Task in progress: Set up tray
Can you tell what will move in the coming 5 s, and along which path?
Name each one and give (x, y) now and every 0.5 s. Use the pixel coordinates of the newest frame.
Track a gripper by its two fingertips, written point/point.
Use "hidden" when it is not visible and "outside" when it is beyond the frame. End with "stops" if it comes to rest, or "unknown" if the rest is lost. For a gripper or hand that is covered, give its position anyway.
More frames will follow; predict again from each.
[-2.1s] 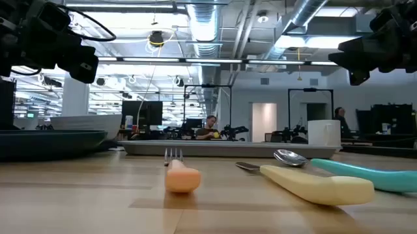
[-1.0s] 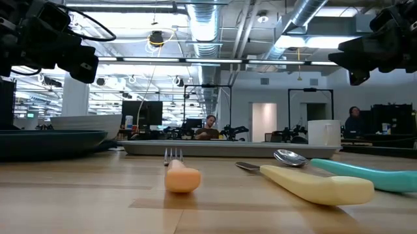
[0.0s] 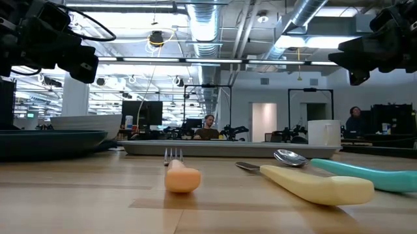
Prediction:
robot's left gripper: (92, 51)/(81, 44) (92, 51)/(81, 44) (92, 51)/(81, 44) (92, 51)/(81, 44) (92, 51)/(81, 44) (92, 51)/(81, 44) (92, 51)/(81, 44) (105, 58)/(97, 56) (105, 52)/(97, 48) (106, 28)/(98, 21) (104, 18)/(96, 9)

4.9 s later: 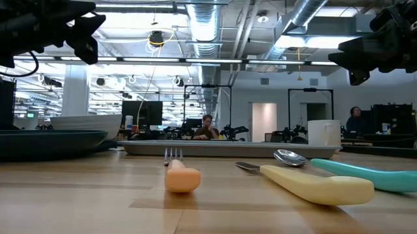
robot's left gripper: (105, 18)/(96, 9) (107, 21)/(100, 11) (102, 2)/outside outside (155, 8)/(153, 0) (135, 7)/outside (136, 11)/(134, 4) (138, 15)/(135, 8) stops
robot's right gripper: (337, 51)/(328, 60) (344, 8)/(334, 18) (341, 9)/(333, 17) (337, 17)/(330, 22) (321, 45)/(321, 50) (322, 27)/(327, 30) (301, 60)/(307, 60) (310, 98)/(312, 98) (313, 116)/(315, 116) (314, 126)/(316, 125) (316, 126)/(317, 125)

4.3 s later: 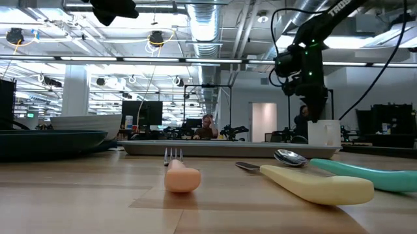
white mug: (324, 135) (322, 131) (321, 127) (308, 119) (251, 94) (211, 105) (195, 110) (193, 109) (211, 60) (227, 31) (233, 22)
robot's left gripper: (138, 15)/(135, 8) (137, 16)/(134, 9) (137, 16)/(135, 9) (137, 16)/(134, 9) outside outside (109, 11)/(104, 4) (122, 19)/(119, 12) (146, 22)/(145, 17) (172, 11)/(169, 6) (193, 22)/(189, 21)
robot's right gripper: (314, 125)/(316, 124) (314, 126)/(315, 125) (321, 125)/(321, 125) (304, 105)/(304, 105) (248, 83)/(248, 83) (201, 96)/(201, 96) (198, 96)/(198, 96) (195, 93)/(195, 93) (225, 36)/(225, 36) outside outside

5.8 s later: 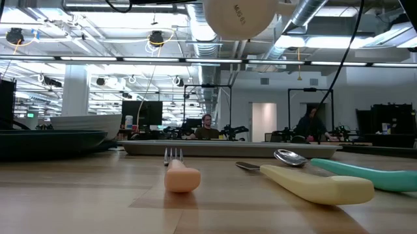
white mug: (242, 3) (223, 49) (206, 66) (196, 65) (187, 63) (177, 57) (170, 50) (166, 43) stops
robot's left gripper: outside (190, 17)/(185, 15) (188, 34)/(186, 34) (183, 38)/(184, 39) (165, 35)/(167, 39) (169, 30)/(171, 33) (162, 29)/(167, 38) (161, 33)/(167, 43) (163, 38)/(164, 40) (161, 35)/(162, 37) (157, 34)/(158, 36)
robot's right gripper: outside (233, 28)/(233, 28) (209, 51)/(209, 51) (192, 48)/(192, 48) (192, 51)/(192, 51) (184, 41)/(184, 41) (179, 35)/(179, 35) (174, 24)/(174, 24) (175, 24)/(175, 24) (177, 25)/(177, 25) (180, 29)/(180, 29)

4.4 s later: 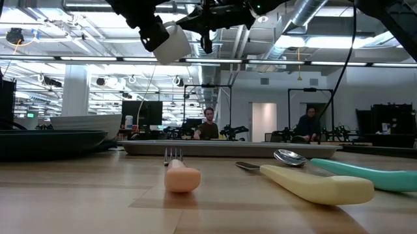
white mug: (169, 44) (169, 44) (168, 44) (189, 40) (218, 31) (228, 22) (225, 14) (222, 9) (221, 7) (220, 5) (233, 6)
robot's left gripper: (161, 36)/(162, 38) (157, 34)/(158, 36) (158, 34)/(159, 36) (179, 41)/(181, 42) (205, 29)/(206, 28) (204, 14)/(204, 12) (199, 8)/(199, 6) (199, 5)/(199, 3) (198, 1)/outside outside (206, 5)/outside
robot's right gripper: (177, 24)/(177, 24) (179, 28)/(179, 28) (188, 40)/(188, 40) (233, 26)/(233, 26) (261, 12)/(261, 12) outside outside outside outside (243, 4)/(242, 4) (257, 4)/(257, 4)

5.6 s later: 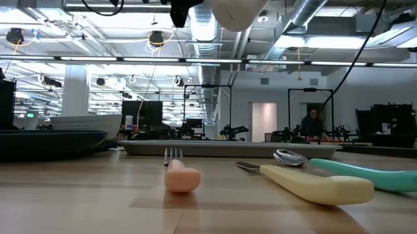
white mug: (236, 2) (230, 1) (227, 1) (230, 6) (233, 11) (235, 14) (236, 19) (235, 29) (234, 49) (234, 61) (228, 58)
robot's left gripper: outside outside outside (211, 12)/outside (216, 2)/outside (217, 10)/(214, 2) (216, 12)/(215, 9) (211, 25)/(211, 23) (215, 36)/(215, 35) (217, 54)/(217, 53) (206, 48)/(207, 47)
robot's right gripper: outside outside outside outside outside (263, 1)/(263, 1) (261, 3)/(260, 4) (261, 9)/(250, 13) outside/(256, 1) outside (275, 11)/(278, 16)

